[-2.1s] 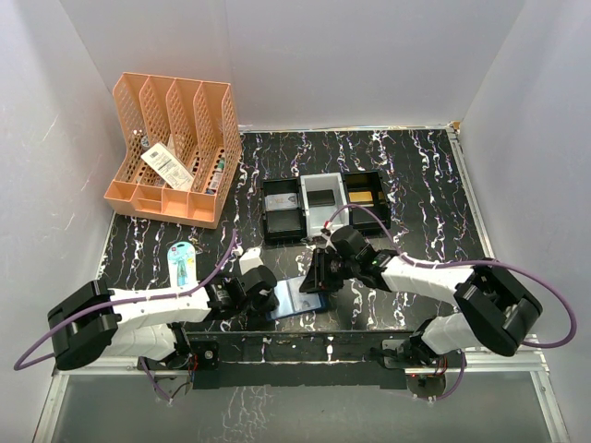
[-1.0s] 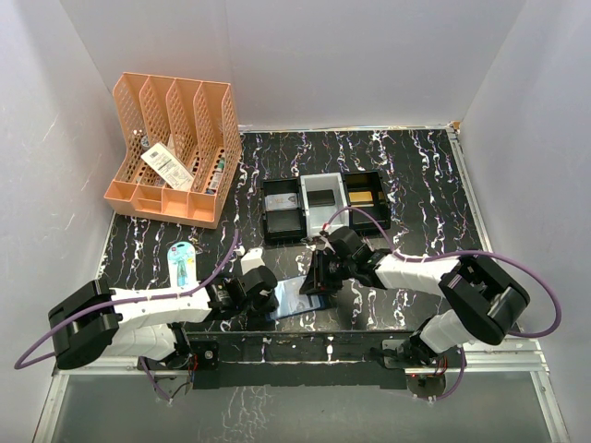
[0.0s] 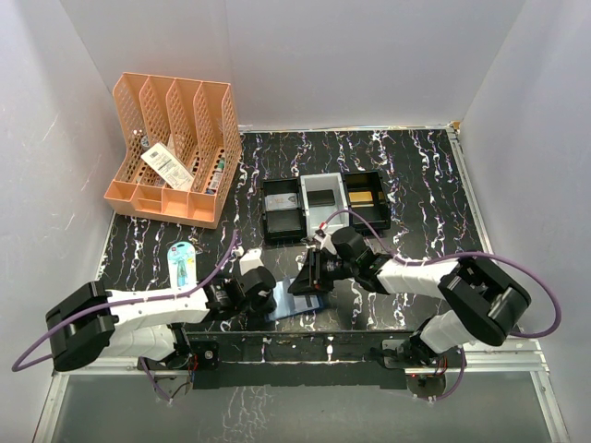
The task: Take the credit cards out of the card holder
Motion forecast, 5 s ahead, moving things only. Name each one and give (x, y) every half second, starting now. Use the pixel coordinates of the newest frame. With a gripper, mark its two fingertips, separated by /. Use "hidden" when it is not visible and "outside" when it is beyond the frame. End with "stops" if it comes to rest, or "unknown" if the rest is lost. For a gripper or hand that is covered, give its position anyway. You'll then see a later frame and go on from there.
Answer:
robot's left gripper: (271, 304)/(275, 304) (267, 303)/(272, 303) (256, 300)/(263, 298) (268, 296)/(276, 295) (269, 304)/(274, 303) (265, 310)/(268, 309) (264, 310)/(267, 309) (264, 309)/(267, 309) (262, 308)/(268, 307) (280, 299)/(287, 298) (269, 305)/(274, 304)
robot's right gripper: (288, 290)/(293, 293) (281, 292)/(286, 294) (275, 296)/(281, 298) (281, 290)/(287, 292) (283, 296)/(288, 297) (282, 296)/(287, 297) (285, 297)/(286, 297) (290, 293)/(291, 293) (293, 294)/(294, 295) stops

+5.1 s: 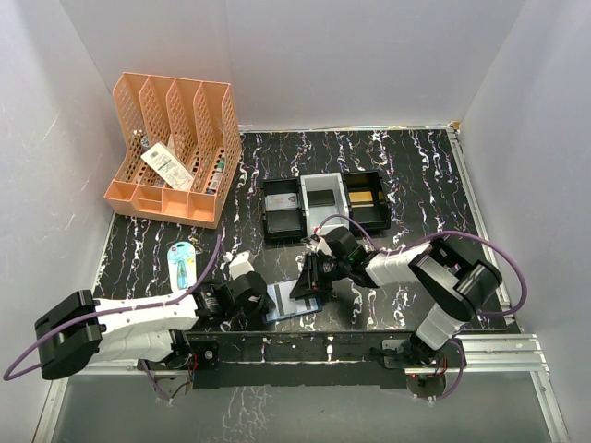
robot's left gripper: (269, 305)/(274, 304) (269, 305)/(273, 304) (263, 306)/(267, 304) (280, 293)/(289, 292) (275, 305)/(281, 303) (276, 304)/(280, 303) (274, 303)/(279, 302) (267, 304)/(271, 303) (268, 298)/(274, 297) (276, 295)/(284, 294) (277, 297)/(284, 296)

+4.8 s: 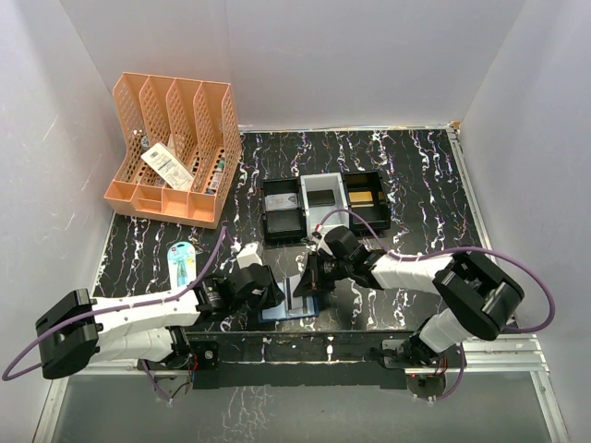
grey card with dark stripe: (298, 293) (298, 293) (299, 293) (299, 294) (298, 292) (300, 281) (303, 260) (306, 234) (296, 218) (292, 213) hidden
robot's left gripper: (277, 297)/(284, 295) (281, 297)/(287, 295) (282, 298)/(288, 297) (281, 301)/(286, 301) (280, 302)/(284, 301) (272, 296)/(283, 294) (244, 263)/(272, 256) (199, 243)/(230, 232) (183, 241)/(217, 233) (177, 240)/(212, 231) (176, 240)/(210, 231)
robot's right gripper: (294, 294)/(295, 295) (293, 299)/(294, 299) (294, 295)/(295, 296) (295, 295)/(299, 296) (294, 293)/(295, 293) (297, 283)/(298, 283) (303, 261)/(305, 261) (309, 236)/(310, 235) (300, 218)/(301, 217) (293, 211)/(294, 210) (287, 200)/(288, 199)

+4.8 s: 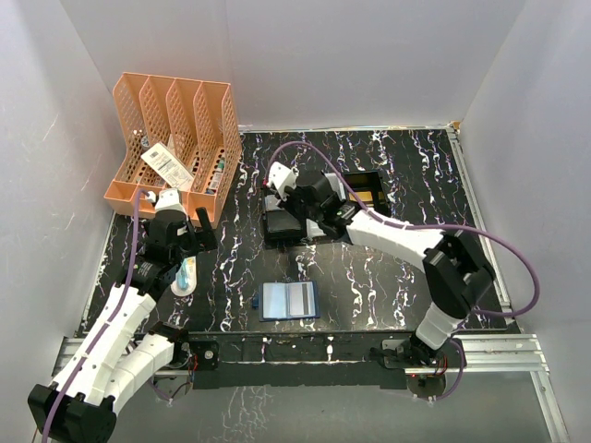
robot's right gripper: (287, 201)/(288, 200) (286, 200)/(287, 198) (284, 198)/(285, 197) (285, 198)/(285, 196) (286, 201)/(287, 198) (284, 199)/(285, 197) (287, 198)/(287, 196) (288, 202)/(289, 195) (291, 205)/(293, 197) (286, 188)/(291, 179) (303, 175)/(336, 162)

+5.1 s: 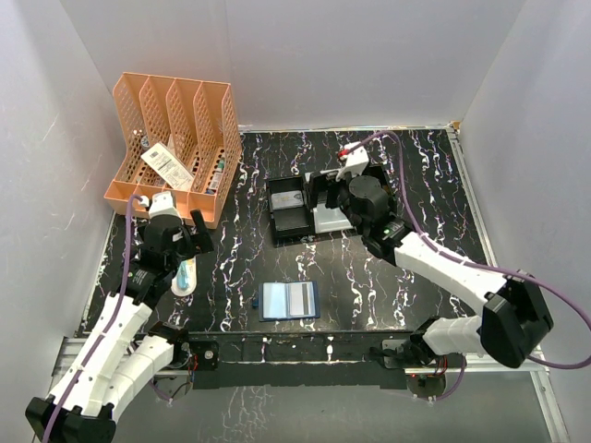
robot's left gripper: (173, 242)/(207, 233) (171, 239)/(205, 228) (228, 239)/(250, 227) (269, 277)/(287, 275) (266, 292)/(283, 292) (264, 299)/(274, 299) (262, 302)/(270, 302) (265, 301)/(269, 301) (263, 302)/(267, 303) (264, 285)/(279, 285) (282, 296)/(291, 293)
robot's right gripper: (304, 183)/(338, 174) (304, 227)/(327, 225) (303, 258)/(323, 262) (309, 274)/(326, 281) (307, 279)/(321, 285) (304, 290)/(315, 294) (301, 293)/(310, 296) stops

